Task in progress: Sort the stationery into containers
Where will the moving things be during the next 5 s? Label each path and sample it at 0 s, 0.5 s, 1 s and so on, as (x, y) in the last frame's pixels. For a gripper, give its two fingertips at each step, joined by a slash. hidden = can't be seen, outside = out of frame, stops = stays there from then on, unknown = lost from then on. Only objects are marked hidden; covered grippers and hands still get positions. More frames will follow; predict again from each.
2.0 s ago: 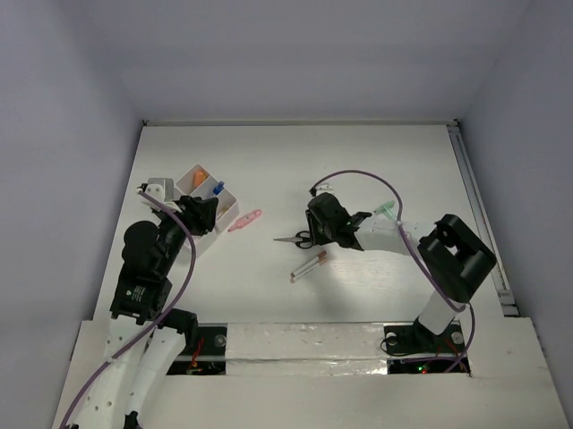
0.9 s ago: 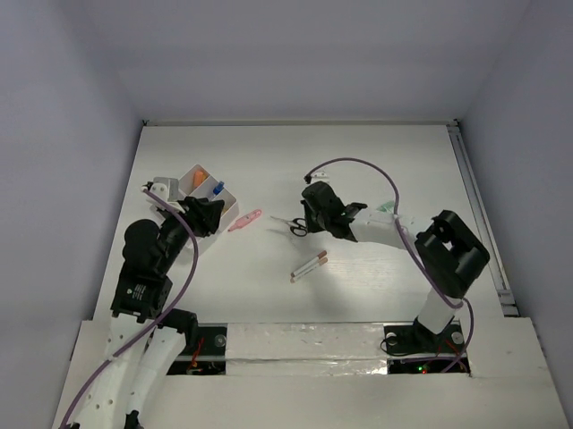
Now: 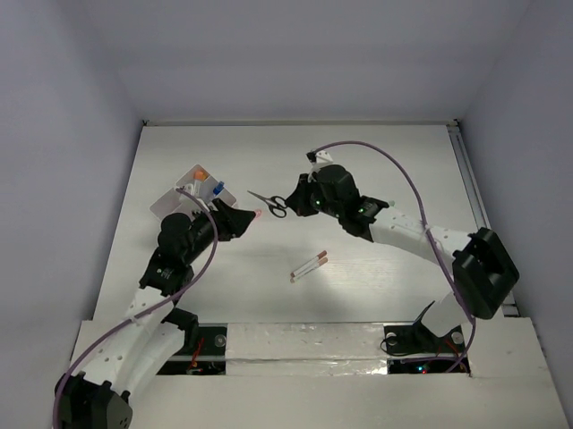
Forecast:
black-handled scissors: (269, 203) (271, 206) (267, 208) (261, 208) (233, 200) (210, 192) hidden hidden hidden hidden hidden
robot's left gripper: (242, 213)/(253, 212) (253, 203)/(264, 202) (261, 200)/(265, 200) (262, 199)/(263, 199) (238, 194)/(239, 194) (188, 187)/(190, 186) (160, 190)/(162, 189) (154, 189)/(156, 188) (158, 190)/(160, 189) (162, 189)/(163, 189) (172, 183)/(174, 182)
robot's right gripper: (286, 200)/(286, 200) (287, 204)/(287, 204) (283, 205)/(283, 205) (280, 206)/(282, 206) (288, 218)/(303, 212) (311, 242)/(325, 235) stops

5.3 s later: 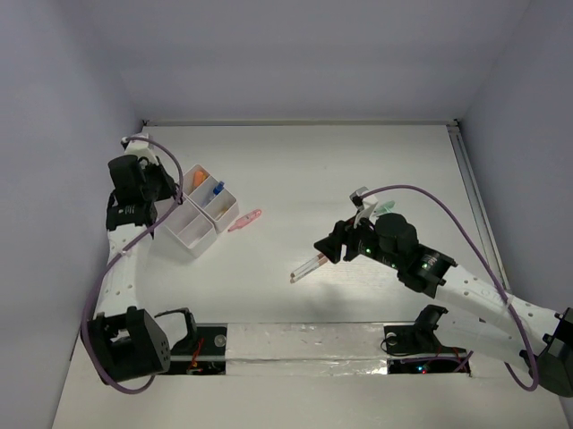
black-handled scissors: (172, 191) (170, 196) (167, 201) (165, 206) hidden hidden hidden hidden hidden hidden hidden
robot's left gripper: (171, 179)/(173, 179) (169, 183)/(171, 183) (163, 189)/(165, 189) (158, 190)/(167, 188) (149, 183)/(164, 180) (170, 189)/(171, 189) (254, 211)/(255, 212) (278, 221)/(280, 222) (287, 228)/(289, 229) stops
robot's right gripper: (313, 245)/(326, 236) (314, 246)/(327, 238) (314, 246)/(327, 238) (314, 246)/(327, 238) (314, 246)/(327, 237) (313, 246)/(313, 246) (308, 256)/(311, 254) (314, 228)/(334, 225) (342, 210)/(363, 214) (323, 245)/(323, 245) (313, 253)/(324, 252)

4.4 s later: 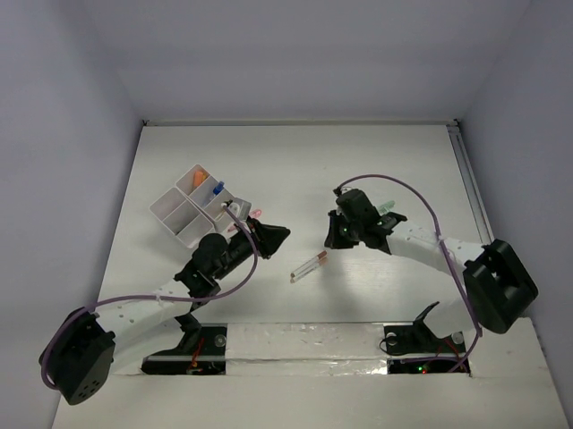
white marker with brown cap: (309, 264) (309, 264) (307, 264) (298, 261) (292, 256) (288, 243) (277, 218) (257, 223) stops
white marker with peach cap: (310, 270) (310, 270) (308, 271) (308, 272) (308, 272) (309, 272) (309, 272) (309, 272) (309, 272) (309, 272) (296, 263)
robot's left gripper: (286, 227)/(289, 229) (286, 227)/(289, 229) (286, 228)/(289, 229) (281, 226)/(284, 227) (259, 221)/(264, 222) (266, 223)/(271, 224) (278, 217)/(282, 217) (256, 208)/(260, 208) (256, 210)/(261, 210) (248, 209)/(253, 210) (214, 198)/(221, 199)
robot's right gripper: (325, 244)/(325, 244) (312, 252)/(325, 252) (310, 254)/(321, 254) (293, 248)/(302, 247) (287, 247)/(287, 247) (282, 226)/(282, 226) (278, 203)/(278, 203) (289, 218)/(289, 218) (299, 260)/(313, 253) (296, 261)/(302, 257) (296, 255)/(297, 255)

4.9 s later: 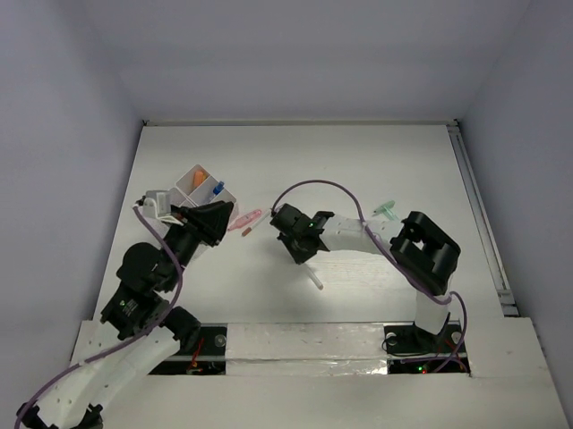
white marker with peach cap: (310, 273) (244, 224) (182, 180) (173, 181) (168, 187) (170, 190) hidden hidden hidden hidden hidden
robot's left gripper: (225, 201)/(232, 201) (187, 199)/(197, 200) (174, 204)/(186, 204) (175, 205)/(191, 205) (172, 204)/(191, 204) (171, 204)/(191, 204) (172, 204)/(192, 203) (174, 204)/(195, 204) stops
robot's right gripper: (299, 257)/(300, 257) (220, 189)/(221, 188) (173, 164)/(174, 163) (160, 158)/(161, 158) (161, 175)/(161, 174) (163, 180)/(165, 178) (165, 197)/(179, 186) (236, 180)/(236, 180) (261, 209)/(279, 207) (266, 207)/(280, 207) (270, 207)/(274, 207)

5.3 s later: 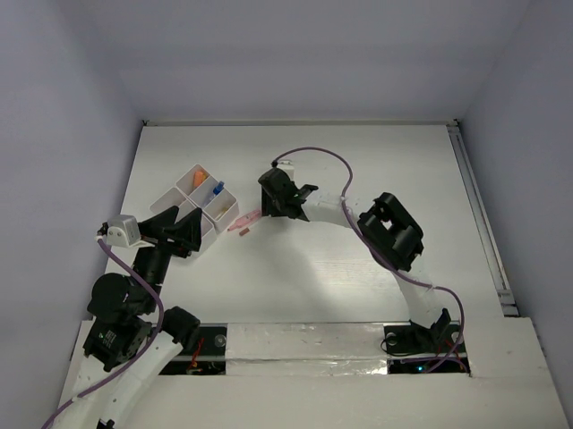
robot's right gripper: (266, 208)/(280, 208) (266, 209)/(279, 208) (248, 222)/(250, 222) (245, 229)/(245, 229) (240, 225)/(240, 225) (244, 226)/(244, 226) (256, 232)/(256, 232) (267, 234)/(267, 234) (243, 218)/(243, 218) (244, 221)/(244, 221) (246, 223)/(246, 223)

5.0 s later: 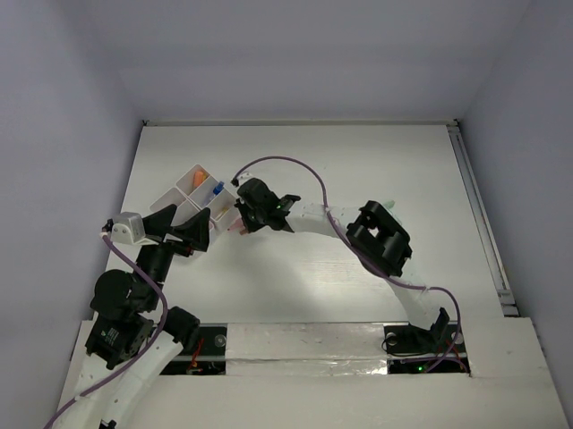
white marker with brown cap: (255, 223) (259, 226) (265, 227) (266, 227) (266, 227) (270, 226) (275, 225) (256, 201) (193, 170) (172, 171) (167, 177)
robot's right gripper: (246, 223)/(246, 223) (255, 229)/(255, 229) (264, 233)/(264, 233) (257, 211)/(267, 205) (264, 220)/(270, 216) (262, 217)/(267, 213) (270, 214)/(270, 214) (247, 181)/(247, 181) (184, 153)/(184, 153) (166, 153)/(166, 153) (165, 166)/(165, 166)

